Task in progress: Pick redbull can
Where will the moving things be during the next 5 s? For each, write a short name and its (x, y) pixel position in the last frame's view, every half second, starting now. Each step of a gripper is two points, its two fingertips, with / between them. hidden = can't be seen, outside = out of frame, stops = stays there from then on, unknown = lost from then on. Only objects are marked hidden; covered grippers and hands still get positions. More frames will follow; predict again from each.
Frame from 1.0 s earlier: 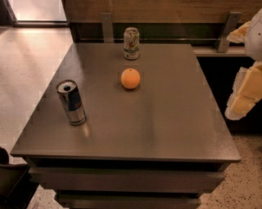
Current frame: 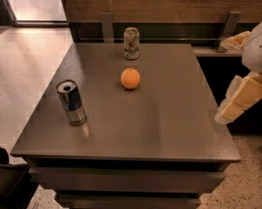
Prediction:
robot gripper: (219, 120)/(223, 44) (188, 119)/(198, 50) (158, 113)/(171, 50) (144, 114)/(155, 54) (131, 115)/(139, 58) (118, 116)/(125, 61) (107, 115)/(115, 65) (97, 117)/(106, 67) (86, 120)/(97, 70) (77, 121)/(88, 72) (65, 120)/(77, 77)

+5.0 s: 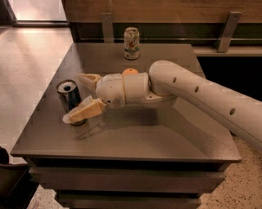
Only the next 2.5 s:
Red Bull can: (71, 102) (71, 101) (70, 101) (69, 101) (68, 94) (66, 88)
robot gripper: (65, 120)/(77, 77) (60, 110)/(69, 87) (59, 107)/(67, 89) (58, 107)/(65, 89) (56, 101)/(63, 82) (55, 96)/(62, 76)

